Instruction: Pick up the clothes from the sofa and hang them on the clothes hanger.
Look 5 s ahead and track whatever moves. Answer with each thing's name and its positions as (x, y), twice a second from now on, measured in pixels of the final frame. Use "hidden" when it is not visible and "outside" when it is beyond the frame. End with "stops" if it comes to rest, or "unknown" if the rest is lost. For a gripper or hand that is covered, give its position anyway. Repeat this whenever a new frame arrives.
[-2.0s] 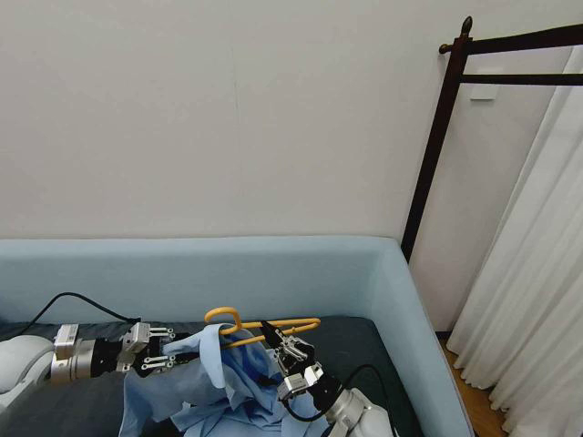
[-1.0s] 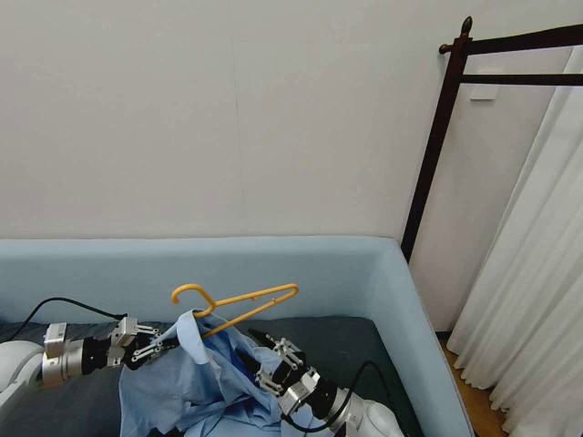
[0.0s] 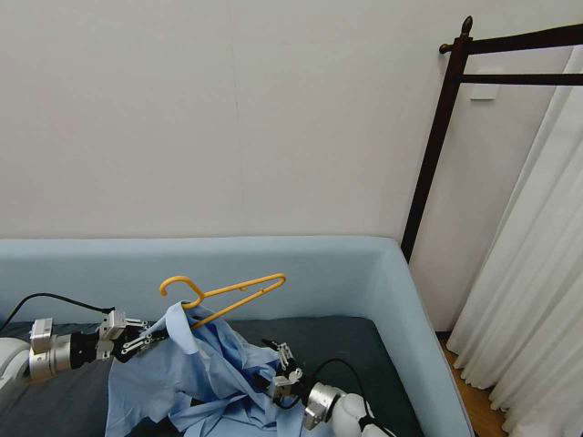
light blue shirt: (211, 384) (210, 383) (208, 381) (209, 377) (217, 370) (225, 361) (233, 353) (234, 351) stops
orange plastic hanger: (205, 306) (206, 306) (205, 308) (201, 308) (200, 305) (208, 302) (216, 298) (221, 296) stops
robot's left gripper: (168, 330) (171, 332) (170, 332) (161, 335) (164, 329) (173, 333) (181, 322) (194, 328) (190, 317) stops
robot's right gripper: (267, 362) (258, 353) (256, 346) (274, 330) (295, 311) (311, 269) (279, 283) (261, 327) (255, 334) (257, 325) (261, 319)

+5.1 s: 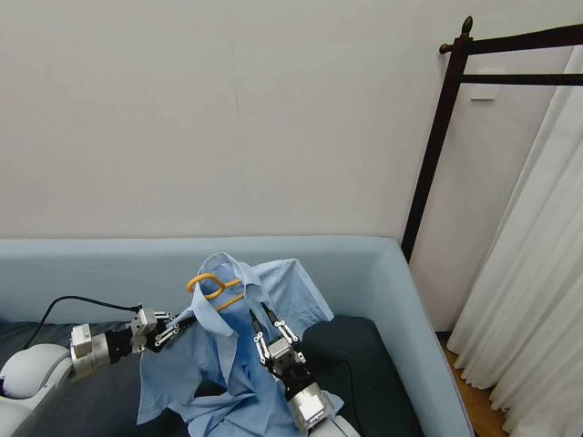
light blue shirt: (239, 350) (237, 347) (237, 337) (231, 330) (224, 330) (224, 343) (235, 355) (238, 357) (237, 352) (235, 348) (236, 345)
orange plastic hanger: (225, 294) (224, 290) (217, 271) (210, 263) (204, 265) (213, 287) (231, 305) (233, 306) (229, 299) (225, 293) (223, 288)
robot's left gripper: (191, 318) (192, 314) (188, 296) (186, 295) (171, 282) (170, 293) (199, 316) (196, 312) (191, 301) (189, 299) (187, 295)
robot's right gripper: (261, 318) (259, 300) (252, 312) (268, 326) (273, 325) (320, 280) (301, 313) (310, 313) (324, 325) (332, 322) (344, 321)

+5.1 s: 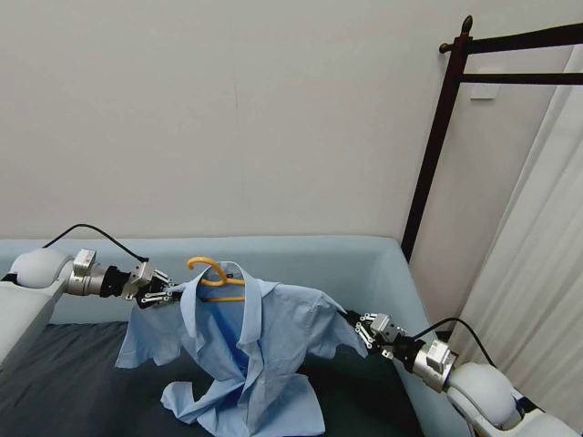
light blue shirt: (237, 344) (242, 343) (238, 345) (248, 354) (255, 361) (262, 359) (270, 353) (291, 319) (322, 279) (339, 275) (328, 277)
orange plastic hanger: (222, 287) (220, 284) (220, 282) (239, 297) (252, 308) (262, 304) (273, 293) (294, 237) (308, 182) (319, 174) (312, 175)
robot's left gripper: (187, 294) (184, 293) (183, 288) (204, 306) (217, 313) (222, 315) (217, 302) (203, 264) (232, 291) (269, 291) (312, 274)
robot's right gripper: (347, 318) (360, 301) (362, 305) (327, 301) (319, 321) (311, 327) (318, 319) (346, 262) (361, 203) (366, 199) (360, 200)

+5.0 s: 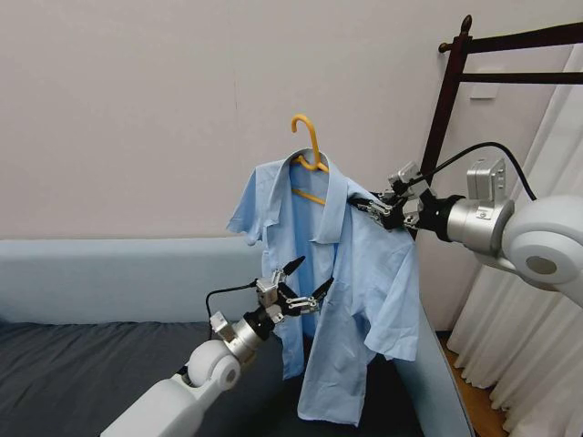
light blue shirt: (328, 277) (326, 273) (329, 264) (330, 253) (328, 253) (327, 265) (335, 259) (340, 257) (339, 261) (339, 264) (339, 255)
orange plastic hanger: (312, 175) (311, 172) (314, 163) (317, 152) (314, 150) (310, 160) (318, 155) (323, 154) (324, 156) stops
robot's left gripper: (312, 274) (319, 256) (306, 235) (295, 201) (288, 202) (295, 224) (276, 262) (268, 214) (292, 203) (298, 197) (316, 209)
robot's right gripper: (360, 200) (360, 197) (363, 189) (367, 178) (366, 176) (358, 185) (376, 181) (372, 192) (368, 189) (372, 186) (374, 182)

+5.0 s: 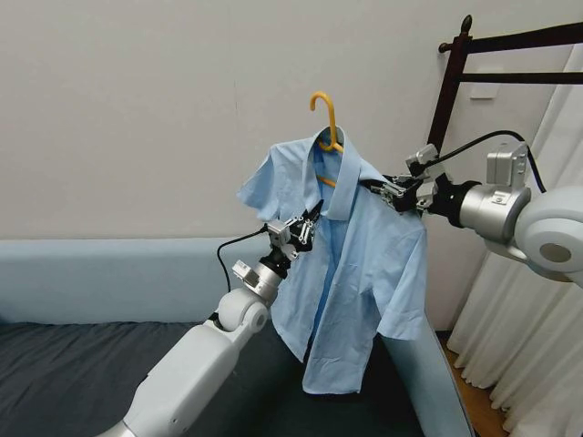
light blue shirt: (339, 255) (366, 244) (443, 198) (477, 217) (448, 222) (452, 204) (459, 197) (462, 203) (454, 208) (448, 211) (450, 211)
orange plastic hanger: (328, 157) (365, 136) (459, 82) (501, 106) (477, 111) (482, 106) (491, 108) (488, 114) (482, 117) (475, 119) (475, 121)
robot's left gripper: (316, 209) (276, 245) (229, 317) (222, 314) (214, 313) (213, 315) (211, 316) (213, 317) (212, 314) (176, 318) (167, 347)
robot's right gripper: (374, 182) (411, 162) (509, 110) (536, 133) (490, 139) (482, 136) (490, 138) (485, 148) (483, 129) (426, 237) (435, 330)

